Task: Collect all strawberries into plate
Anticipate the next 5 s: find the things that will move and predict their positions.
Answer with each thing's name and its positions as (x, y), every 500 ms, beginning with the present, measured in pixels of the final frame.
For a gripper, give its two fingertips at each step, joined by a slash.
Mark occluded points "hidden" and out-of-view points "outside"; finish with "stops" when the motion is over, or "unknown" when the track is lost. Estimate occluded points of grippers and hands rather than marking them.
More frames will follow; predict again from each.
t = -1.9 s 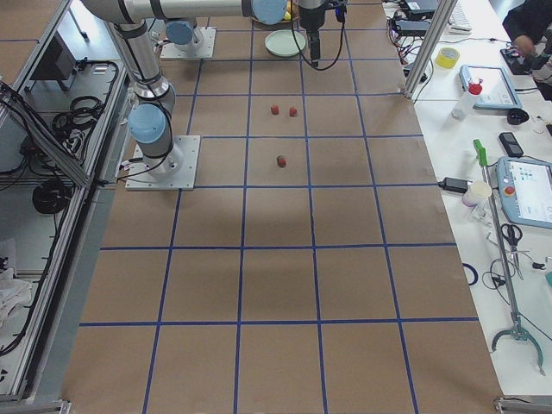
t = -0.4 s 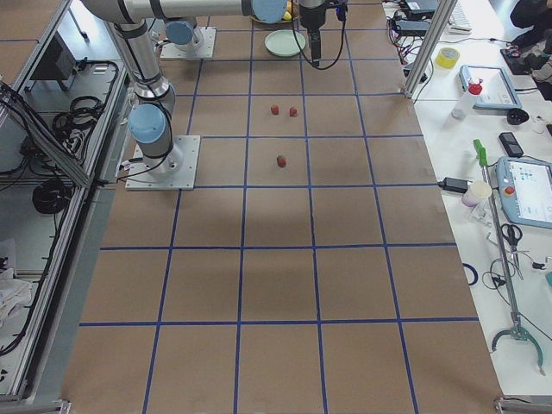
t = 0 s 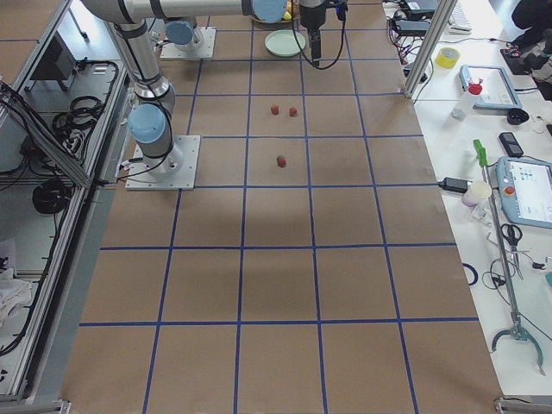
red strawberry: (274, 110) (274, 110) (274, 110) (274, 110) (274, 110) (274, 110) (274, 110) (276, 95) (279, 79) (280, 69) hidden
robot's right gripper: (313, 49)/(316, 66) (307, 66)/(308, 83) (298, 83)/(299, 100) (292, 101)/(291, 118) (285, 97)/(284, 112) (276, 101)/(274, 115) (275, 106)/(274, 117) (279, 100)/(278, 105) (281, 72)/(280, 78) (281, 63)/(280, 69) (284, 55)/(283, 70)

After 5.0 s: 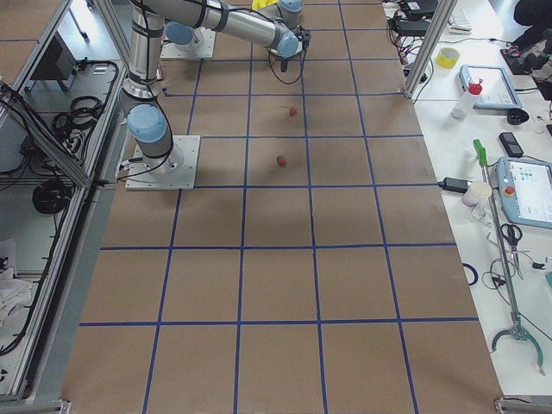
red strawberry: (292, 111) (292, 111) (292, 111) (292, 111) (292, 111) hidden hidden hidden hidden (272, 84) hidden
robot's left gripper: outside outside (270, 20)/(277, 30) (258, 38)/(271, 48) (261, 46)/(277, 55) (262, 52)/(277, 60) (261, 55)/(275, 63) (266, 60)/(270, 62) (271, 59)/(271, 59) (267, 55)/(277, 60) (263, 52)/(278, 60)
robot's right gripper: (285, 55)/(283, 71) (296, 80)/(294, 93) (293, 102)/(291, 115) (291, 102)/(289, 112) (292, 107)/(290, 115) (293, 107)/(292, 112) (289, 84)/(287, 90) (272, 70)/(271, 76) (270, 72)/(268, 79) (282, 73)/(279, 89) (292, 112)/(290, 127)

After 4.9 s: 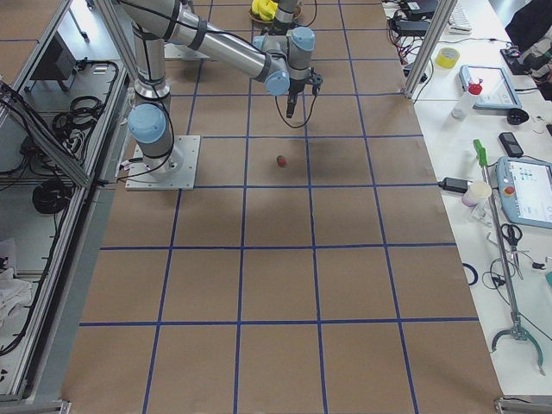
red strawberry: (281, 161) (281, 161) (282, 159) (283, 154) (284, 148) hidden hidden hidden hidden hidden (273, 77)
robot's left gripper: (263, 51)/(279, 60) (262, 52)/(278, 60) (262, 50)/(277, 59) (262, 51)/(276, 59) (263, 54)/(274, 60) (266, 57)/(271, 60) (271, 52)/(277, 55) (280, 41)/(286, 44) (281, 36)/(286, 39) (279, 32)/(291, 39) (285, 38)/(298, 46)
robot's right gripper: (292, 101)/(289, 116) (286, 140)/(287, 156) (279, 150)/(281, 165) (277, 157)/(279, 164) (282, 147)/(282, 153) (285, 99)/(284, 105) (282, 75)/(280, 81) (281, 70)/(278, 76) (284, 64)/(278, 78) (291, 72)/(287, 88) (295, 49)/(294, 64)

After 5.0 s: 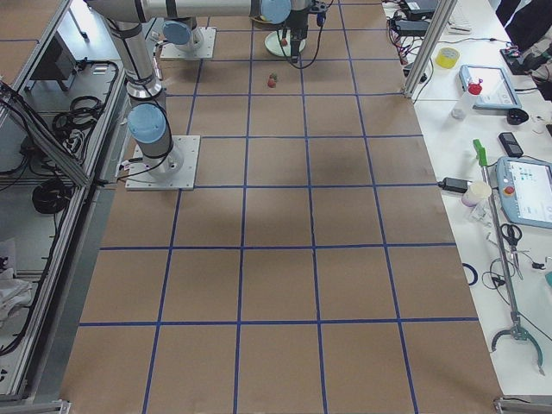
red strawberry: (272, 84) (272, 84) (272, 84) (271, 83) (271, 83) hidden hidden hidden (297, 45) stops
robot's left gripper: (285, 39)/(298, 46) (280, 54)/(289, 63) (275, 69)/(280, 79) (272, 74)/(275, 84) (272, 78)/(274, 84) (277, 74)/(279, 80) (294, 49)/(296, 55) (297, 33)/(299, 38) (291, 34)/(294, 41) (293, 17)/(297, 25) outside
robot's right gripper: (295, 48)/(294, 64) (303, 36)/(307, 54) (305, 40)/(309, 57) (306, 42)/(306, 59) stops

